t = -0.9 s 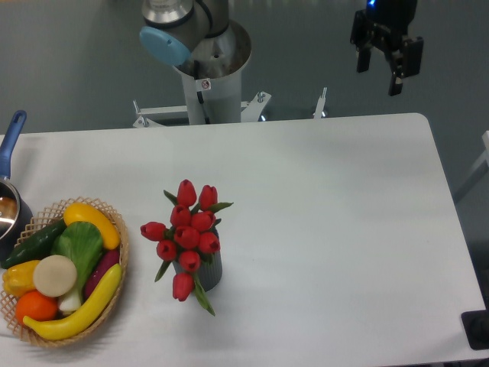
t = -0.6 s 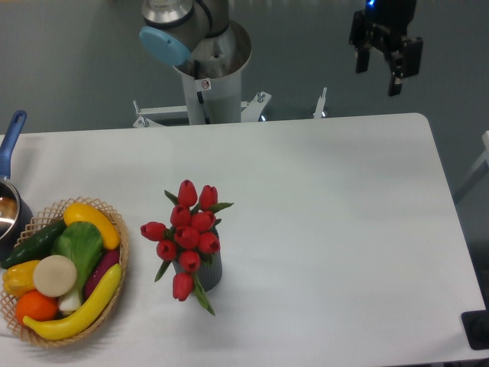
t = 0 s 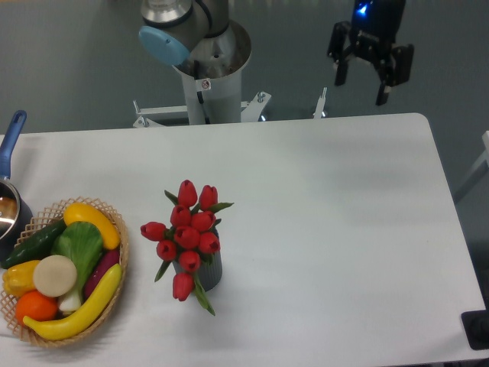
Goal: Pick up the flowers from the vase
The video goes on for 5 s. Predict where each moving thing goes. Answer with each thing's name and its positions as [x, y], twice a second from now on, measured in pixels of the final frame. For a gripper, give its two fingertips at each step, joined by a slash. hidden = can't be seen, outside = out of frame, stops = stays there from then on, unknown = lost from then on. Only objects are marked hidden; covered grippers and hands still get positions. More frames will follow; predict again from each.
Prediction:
red tulip bouquet: [189, 239] [189, 239] [189, 239] [189, 239] [189, 239] [189, 239] [189, 239] [185, 236] [191, 236] [194, 225] [201, 209]
gripper: [377, 104]/[338, 86] [331, 152]/[290, 131] [277, 187]/[240, 160] [245, 218]/[211, 187] [229, 232]/[197, 199] [221, 250]/[190, 216] [206, 255]/[176, 220] [196, 252]/[178, 230] [193, 246]/[182, 235] [196, 238]/[183, 225] [198, 227]/[182, 214]

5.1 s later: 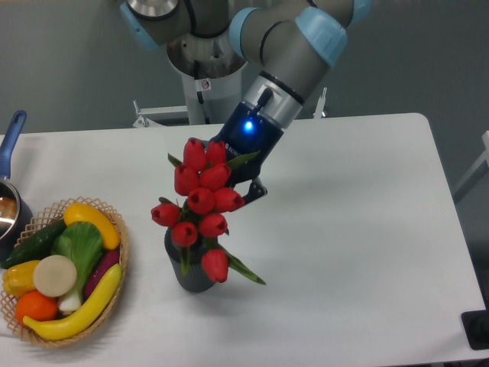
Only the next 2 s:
red tulip bouquet: [203, 206] [238, 187] [275, 171] [280, 171] [286, 173]
gripper: [200, 224]/[184, 211] [228, 211]/[208, 198] [260, 200]/[238, 188] [266, 201]/[244, 189] [271, 202]/[249, 190]

